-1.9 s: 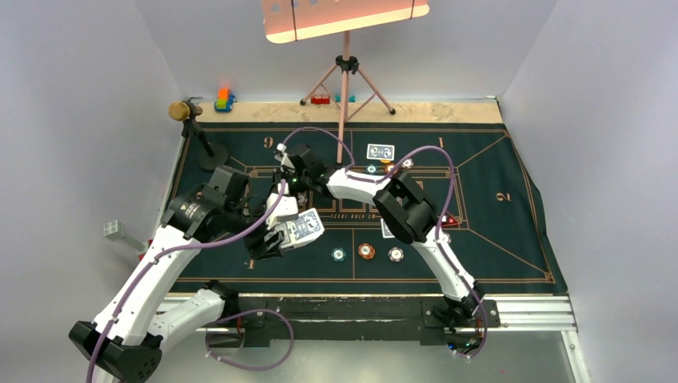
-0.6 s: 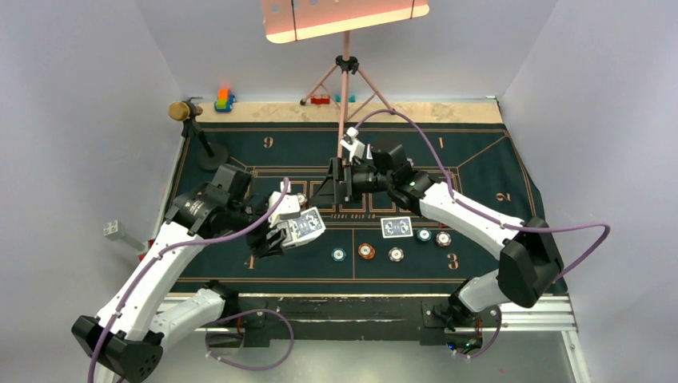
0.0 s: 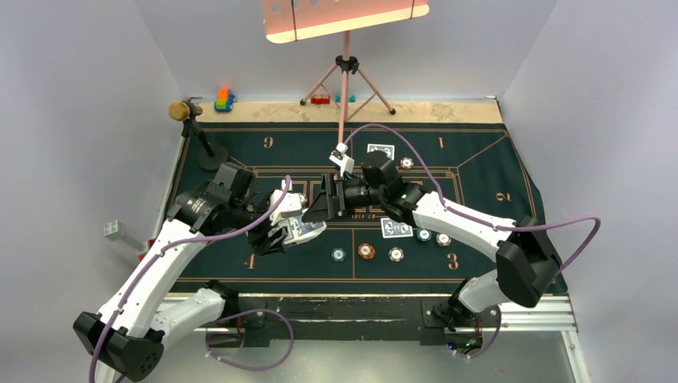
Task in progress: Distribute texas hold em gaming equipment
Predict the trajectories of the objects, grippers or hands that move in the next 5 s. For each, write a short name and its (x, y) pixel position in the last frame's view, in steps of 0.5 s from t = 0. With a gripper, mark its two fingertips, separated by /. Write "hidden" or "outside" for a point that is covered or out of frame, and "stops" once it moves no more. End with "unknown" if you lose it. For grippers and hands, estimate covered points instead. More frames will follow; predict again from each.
blue-backed playing card: (304, 224) (304, 220) (309, 216) (313, 211) (316, 208) stops
right gripper: (304, 215)/(303, 221) (309, 217)/(307, 222) (318, 208)/(317, 212) (327, 199)/(328, 202) (331, 195)/(333, 198) (334, 192)/(335, 195) (335, 193)/(336, 196) (327, 200)/(327, 205) (324, 205)/(323, 210) (329, 203)/(329, 207) (331, 200)/(331, 203)

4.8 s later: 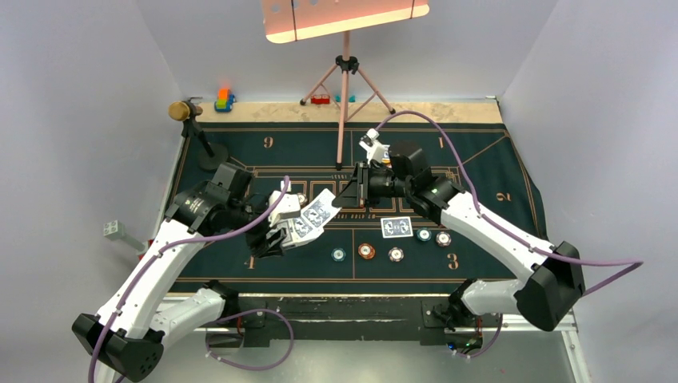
blue-backed playing card: (321, 208) (319, 203) (339, 183) (372, 153) (383, 139) (383, 148) stops
right gripper: (332, 202)/(332, 205) (329, 195)/(329, 198) (349, 176)/(349, 180) (381, 149)/(382, 152) (392, 134)/(395, 138) (386, 141)/(394, 152) (330, 179)/(331, 186) (310, 204)/(312, 210) (304, 211)/(306, 217) (310, 212)/(310, 216) (315, 209)/(316, 213)

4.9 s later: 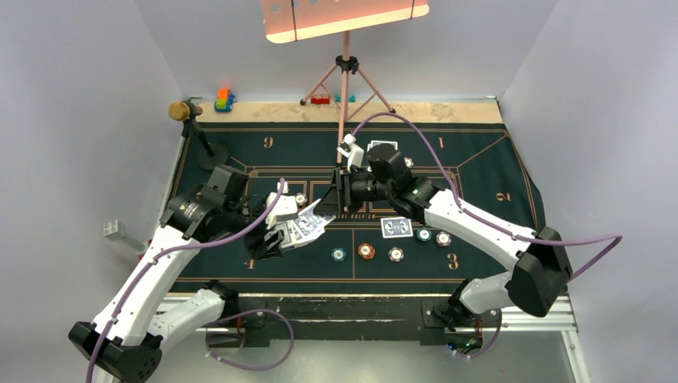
blue-backed playing card: (311, 219) (317, 215) (334, 203) (376, 200) (393, 217) (393, 223) stops
right gripper: (314, 210)/(315, 214) (323, 202)/(324, 205) (339, 191)/(340, 194) (382, 190)/(383, 193) (401, 203)/(405, 208) (405, 201)/(412, 210) (344, 200)/(348, 208) (308, 210)/(309, 217) (304, 216)/(304, 221) (308, 217)/(308, 221) (315, 212)/(315, 216)

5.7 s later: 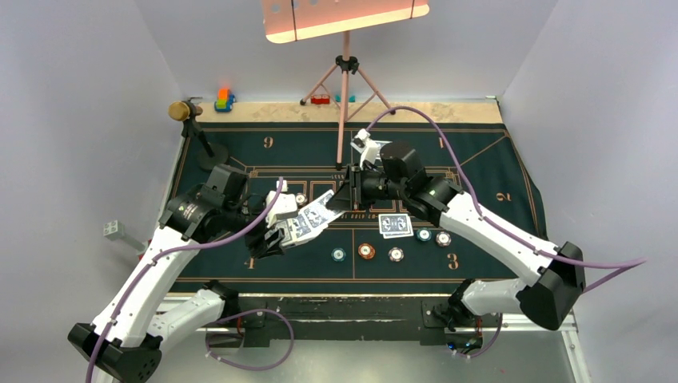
blue-backed card with black pips: (321, 211) (326, 199) (329, 193) hidden hidden hidden hidden hidden (342, 194) stops
right gripper: (325, 204)/(326, 208) (329, 194)/(330, 197) (330, 190)/(332, 193) (326, 197)/(329, 199) (322, 204)/(326, 206) (321, 207)/(328, 209) (320, 209)/(331, 210) (329, 188)/(338, 194) (327, 182)/(333, 192) (305, 210)/(306, 217) (302, 221)/(302, 225)

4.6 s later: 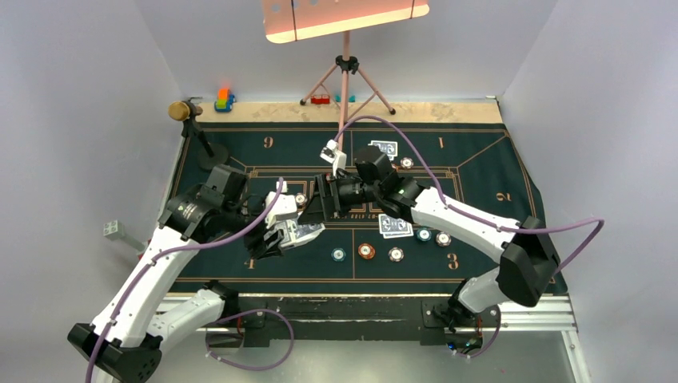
blue-backed playing card: (304, 225) (308, 225) (314, 223) (320, 222) (326, 220) (327, 220) (324, 222) (324, 221) (327, 223) (331, 221) (336, 217)
right gripper: (299, 218)/(299, 224) (304, 221)/(304, 225) (309, 221)/(309, 224) (315, 220)/(316, 224) (321, 218)/(322, 221) (325, 213)/(327, 217) (326, 213)/(329, 219) (320, 220)/(321, 225) (323, 222)/(324, 226) (330, 219)/(331, 223) (336, 214)/(337, 218)

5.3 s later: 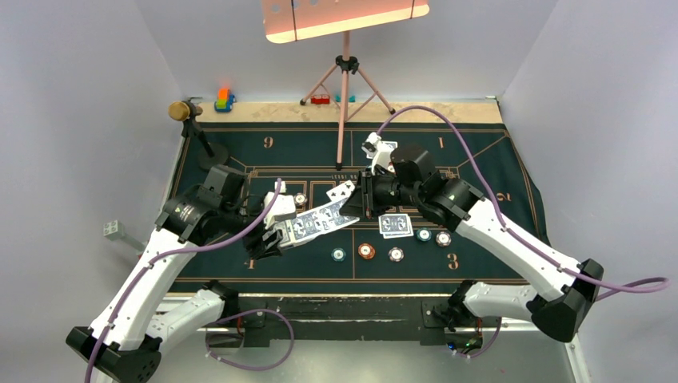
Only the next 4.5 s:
blue-backed playing card: (338, 215) (345, 192) (360, 181) hidden hidden hidden hidden (333, 205) stops
right gripper: (339, 212)/(340, 215) (347, 190)/(348, 193) (360, 178)/(362, 180) (340, 184)/(343, 186) (324, 197)/(328, 198) (322, 203)/(328, 203) (319, 205)/(329, 203) (317, 207)/(330, 203) (315, 205)/(325, 205) (313, 203)/(318, 208)

